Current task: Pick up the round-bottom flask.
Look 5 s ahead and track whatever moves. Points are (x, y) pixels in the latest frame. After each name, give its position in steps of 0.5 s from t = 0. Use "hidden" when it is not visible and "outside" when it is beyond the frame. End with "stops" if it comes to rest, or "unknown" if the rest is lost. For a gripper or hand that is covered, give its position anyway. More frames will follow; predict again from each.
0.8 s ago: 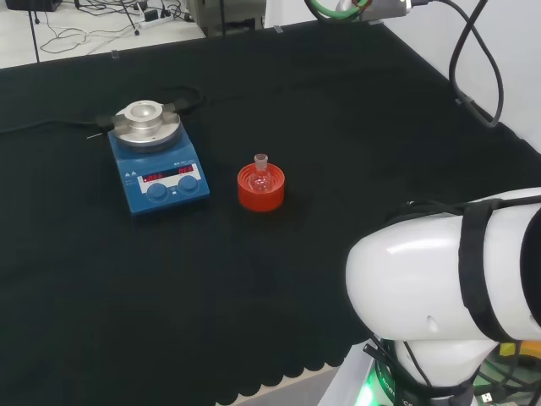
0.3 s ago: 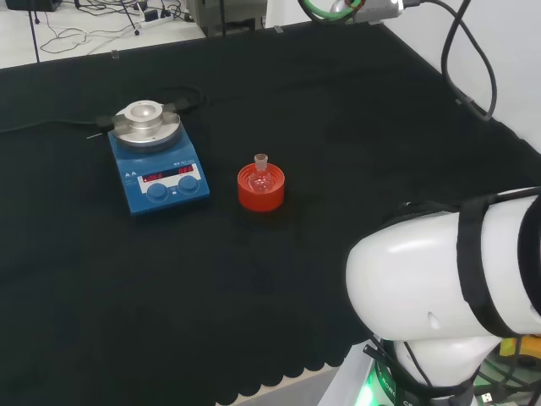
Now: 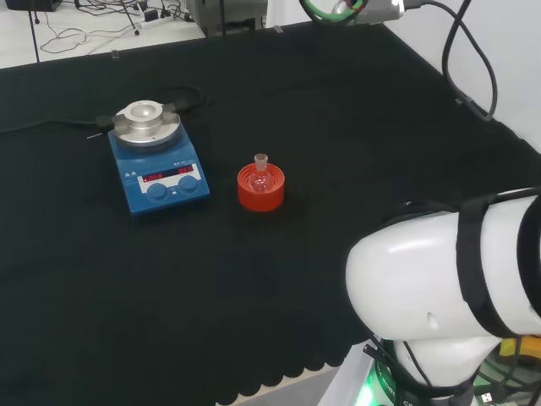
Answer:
robot's hand: outside outside (300, 34) (295, 84) (288, 124) (279, 139) (273, 148) (264, 153) (262, 157) (263, 160) (262, 162)

